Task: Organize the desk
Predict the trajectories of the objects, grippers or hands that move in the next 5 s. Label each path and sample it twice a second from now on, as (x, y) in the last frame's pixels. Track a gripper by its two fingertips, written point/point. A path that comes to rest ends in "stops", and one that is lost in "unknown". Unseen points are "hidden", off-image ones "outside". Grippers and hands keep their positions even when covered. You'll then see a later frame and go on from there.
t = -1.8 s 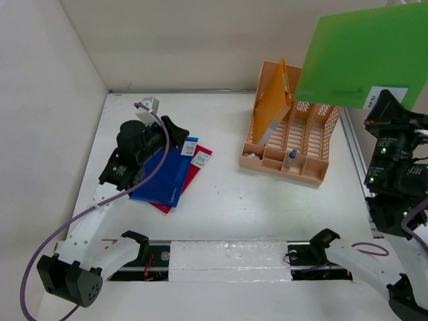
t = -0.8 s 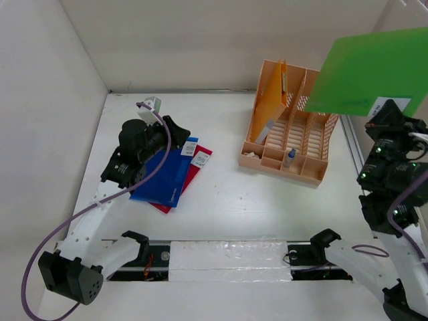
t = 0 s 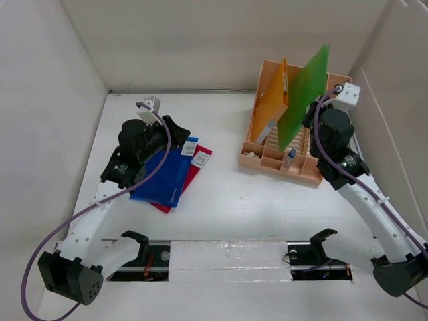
green folder: (302, 98) (296, 96) (290, 94) (286, 92) (285, 92) (297, 87) (305, 86) (313, 85) (307, 92) (296, 97) (295, 97)
robot's right gripper: (313, 102)/(313, 102) (300, 102)/(300, 102) (295, 96)/(295, 96) (281, 94)/(281, 94) (280, 94)/(280, 94) (318, 93)/(318, 93) (320, 95)/(320, 95) (334, 94)/(334, 94) (321, 91)/(321, 91) (308, 95)/(308, 95) (303, 94)/(303, 94)

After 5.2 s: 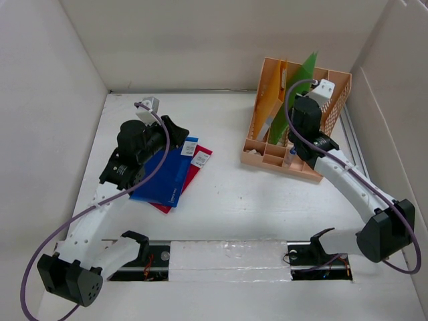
green folder: (293, 100) (290, 102) (283, 102) stops
blue folder: (165, 170) (165, 170) (165, 170) (164, 170) (163, 170) (160, 174) (159, 174) (155, 174) (154, 174) (156, 177) (164, 185)
robot's left gripper: (180, 130)/(188, 130) (179, 130)/(187, 130) (175, 128)/(183, 128) stops
robot's right gripper: (300, 102)/(300, 102) (289, 102)/(305, 109) (241, 116)/(243, 116) (195, 148)/(207, 147) (190, 159)/(191, 159) (202, 156)/(202, 156) (184, 159)/(192, 160) (181, 166)/(185, 167) (179, 168)/(182, 169) (185, 172)/(185, 172) (203, 177)/(203, 177)

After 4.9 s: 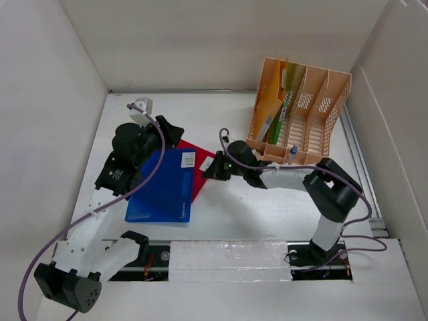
blue folder: (164, 185) (163, 185) (162, 185) (165, 190) (188, 203) (191, 205) (189, 204) (190, 203) (252, 123) (353, 81) (342, 77)
red folder: (174, 174) (174, 174) (173, 174) (173, 176) (177, 182) stops
robot's right gripper: (202, 176)/(202, 176) (189, 173)/(195, 174) (185, 175)/(186, 175) (191, 177)/(191, 177) (218, 192)/(218, 192) (215, 191)/(224, 194) (210, 190)/(214, 193) (210, 189)/(211, 189) (265, 111)/(267, 111) (364, 104)/(366, 106) (347, 93)/(350, 95)

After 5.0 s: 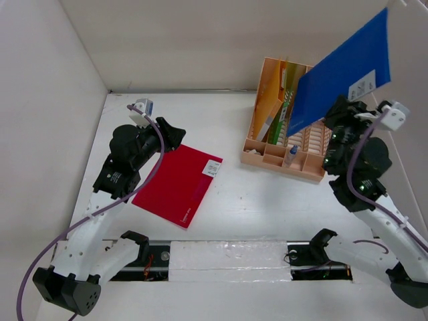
blue folder: (341, 77) (316, 86) (305, 90) (301, 93) (300, 92) (299, 92) (295, 97) (292, 101) stops
robot's right gripper: (343, 93)/(346, 95) (319, 89)/(322, 90) (308, 93)/(311, 94) (302, 102)/(305, 103) (306, 100)/(309, 101) (301, 100)/(303, 102) (293, 110)/(297, 112) (276, 108)/(292, 113) (265, 119)/(265, 119) (217, 167)/(227, 168) (209, 162)/(214, 165)

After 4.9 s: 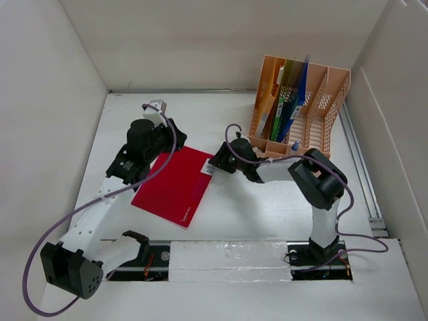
red folder: (176, 182) (171, 192) (182, 188) (190, 183) (190, 182) (190, 181) (190, 181) (209, 152) (270, 90) (332, 86) (344, 95)
robot's left gripper: (179, 135)/(186, 135) (195, 150)/(203, 151) (208, 177)/(224, 184) (205, 192)/(218, 196) (209, 196)/(211, 197) (210, 192)/(212, 193) (211, 189)/(214, 189) (185, 162)/(205, 164) (163, 154)/(187, 153) (164, 154)/(189, 153) (167, 154)/(192, 154)
robot's right gripper: (210, 162)/(217, 165) (208, 167)/(208, 167) (216, 161)/(216, 161) (223, 157)/(223, 157) (222, 158)/(224, 160) (210, 168)/(218, 174) (201, 171)/(202, 172) (205, 145)/(206, 146) (288, 87)/(290, 88) (333, 91)/(335, 92) (340, 102)/(343, 103)

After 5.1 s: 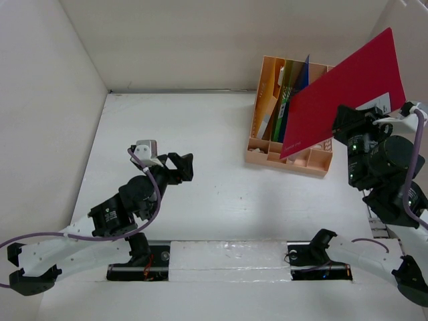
green folder: (282, 100) (282, 100) (282, 100) (282, 100) (282, 100) (282, 100) (282, 100) (282, 101) (283, 102) (287, 101) (291, 101)
blue folder: (295, 102) (295, 102) (295, 102) (294, 102) (294, 102) (294, 102) (295, 101) (300, 101) stops
red folder: (345, 96) (333, 98) (315, 96) (303, 95) (298, 96) (296, 93) (296, 96) (296, 99) (297, 100) stops
robot's left gripper: (167, 154)/(192, 154) (168, 154)/(192, 154) (168, 154)/(192, 154) (167, 154)/(192, 154) (167, 154)/(192, 154) (167, 154)/(192, 153) (168, 154)/(194, 154) (169, 154)/(195, 154) (171, 154)/(197, 155) (182, 156)/(210, 160) (156, 136)/(182, 139)
robot's right gripper: (340, 103)/(342, 104) (331, 103)/(333, 105) (316, 95)/(318, 96) (301, 94)/(303, 94) (297, 98)/(299, 98) (298, 94)/(300, 94) (296, 99)/(298, 100) (291, 102)/(301, 105) (289, 98)/(310, 106) (298, 102)/(316, 101) (336, 147)/(347, 126)

